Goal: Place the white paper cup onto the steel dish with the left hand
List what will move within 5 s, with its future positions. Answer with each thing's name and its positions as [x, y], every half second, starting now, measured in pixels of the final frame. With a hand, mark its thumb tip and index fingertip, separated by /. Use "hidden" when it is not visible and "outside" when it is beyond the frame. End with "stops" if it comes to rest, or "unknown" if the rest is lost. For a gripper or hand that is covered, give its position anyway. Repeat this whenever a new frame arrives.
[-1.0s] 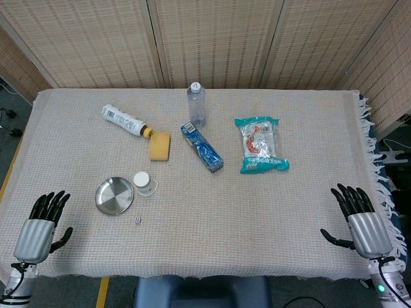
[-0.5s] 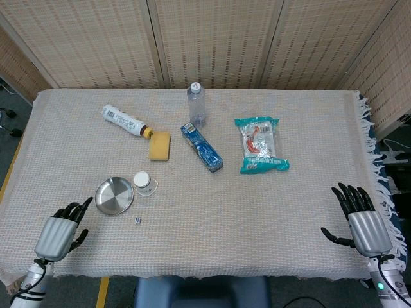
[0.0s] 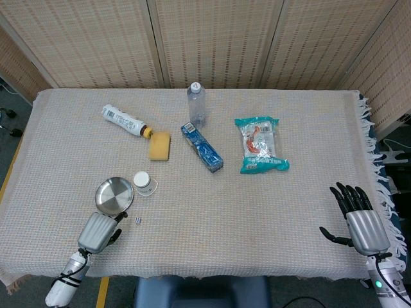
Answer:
small mahjong tile: [138, 220] [138, 220] [138, 220] [138, 220] [132, 218] [117, 207] [111, 197] [112, 196] [112, 196] hidden [112, 196]
left robot hand: [120, 230]/[127, 215] [129, 228]/[136, 214] [134, 226]/[140, 214] [137, 225]/[141, 215] [132, 222]/[135, 212] [118, 210]/[119, 200] [112, 201]/[115, 188] [113, 200]/[119, 173] [125, 199]/[132, 167] [143, 195]/[154, 168] [146, 192]/[155, 173]

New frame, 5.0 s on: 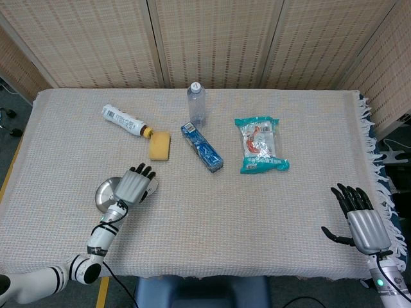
white paper cup: [145, 184] [146, 184] [130, 189] [116, 192] [110, 183] [120, 192] [116, 188] [114, 185] [114, 186] [110, 185] [97, 200]
left robot hand: [146, 192]/[155, 173] [146, 193]/[153, 176] [128, 198]/[134, 180] [116, 201]/[121, 182] [110, 191]/[114, 173] [119, 201]/[123, 184] [116, 196]/[120, 178] [114, 192]/[118, 175] [114, 194]/[119, 176] [110, 193]/[114, 175] [98, 208]/[100, 188]
right robot hand: [322, 227]/[331, 188] [322, 228]/[330, 190] [319, 230]/[327, 191] [319, 230]/[326, 192] stops

